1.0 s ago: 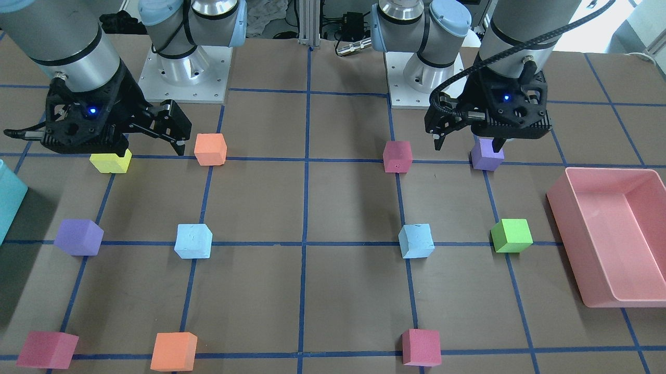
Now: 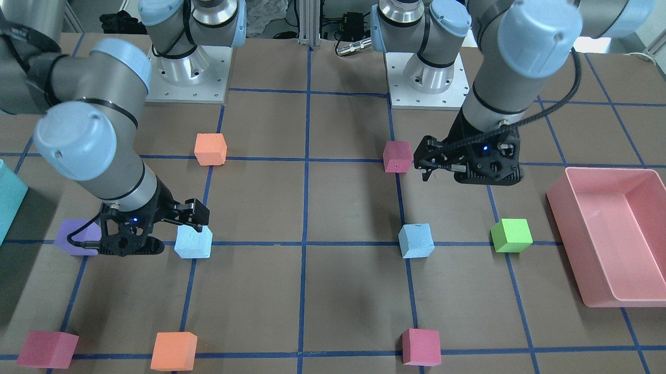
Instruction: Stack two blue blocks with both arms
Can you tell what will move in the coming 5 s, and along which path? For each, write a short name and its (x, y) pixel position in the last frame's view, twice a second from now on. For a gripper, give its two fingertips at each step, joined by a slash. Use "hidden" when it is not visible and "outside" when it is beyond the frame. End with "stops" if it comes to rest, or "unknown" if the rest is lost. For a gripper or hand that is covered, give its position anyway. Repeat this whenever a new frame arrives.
light blue block: (194, 241) (195, 242) (199, 244) (238, 258) (263, 271) (288, 283) (301, 289) stops
light blue block: (416, 241) (416, 241) (416, 241) (416, 241) (421, 246) (425, 252) (414, 260) (386, 271) (359, 282) (334, 282) (309, 280)
robot's left gripper: (471, 182)/(425, 180) (440, 218)/(402, 216) (433, 231)/(397, 230) (427, 234)/(400, 233) (427, 238)/(407, 237) (434, 242)/(413, 241) (436, 248)/(414, 247) (431, 252)/(408, 251) (381, 266)/(357, 268) (333, 282)/(310, 283) (309, 276)/(286, 278)
robot's right gripper: (199, 227)/(153, 228) (209, 246)/(171, 246) (210, 247)/(186, 247) (248, 259)/(225, 261) (283, 264)/(260, 266) (304, 281)/(281, 283) (312, 289)/(290, 291) (313, 279)/(269, 281) (253, 245)/(200, 244) (230, 225)/(174, 224) (205, 172)/(151, 172)

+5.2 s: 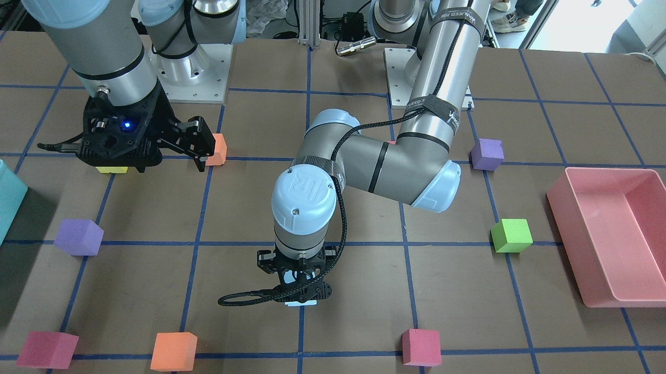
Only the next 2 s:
robot's left gripper: (308, 272)/(285, 274) (310, 270)/(288, 272) (323, 268)/(280, 271) (387, 228)/(336, 226) (478, 156)/(421, 155)
robot's right gripper: (201, 168)/(146, 169) (192, 168)/(135, 169) (190, 171)/(131, 172) (192, 171)/(134, 172) (194, 171)/(136, 172)

